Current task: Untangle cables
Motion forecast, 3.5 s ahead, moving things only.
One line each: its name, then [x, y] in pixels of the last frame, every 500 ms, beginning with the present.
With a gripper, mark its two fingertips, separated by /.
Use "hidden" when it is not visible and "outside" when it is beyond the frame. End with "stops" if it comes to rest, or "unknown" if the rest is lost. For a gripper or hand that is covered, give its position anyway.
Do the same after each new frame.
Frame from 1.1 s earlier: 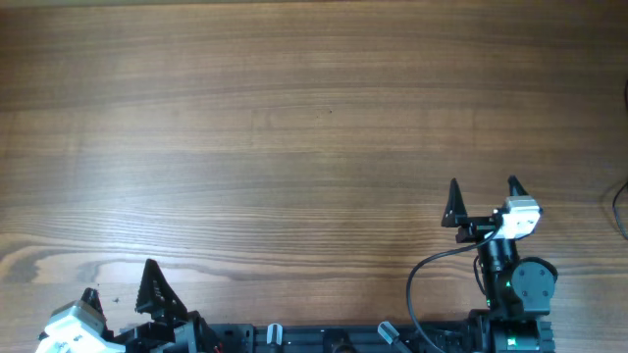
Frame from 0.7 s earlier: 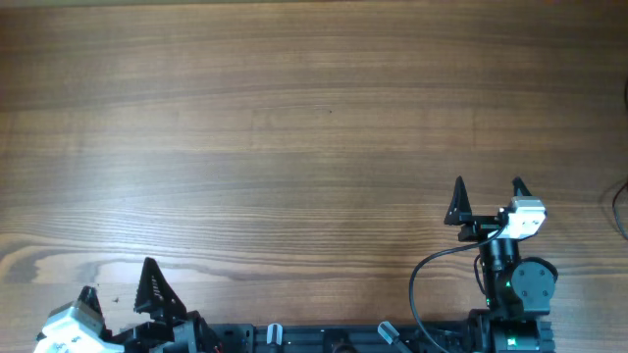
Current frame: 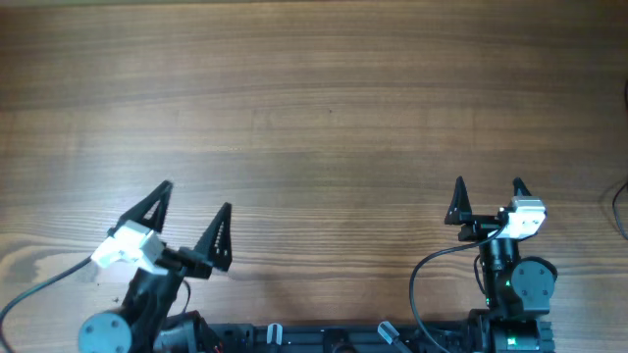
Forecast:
robot's left gripper: [169, 182]/[224, 203] [157, 181]/[194, 173] [163, 192]/[209, 184] [173, 195]/[218, 188] [171, 193]/[217, 187] [167, 190]/[214, 185] stops

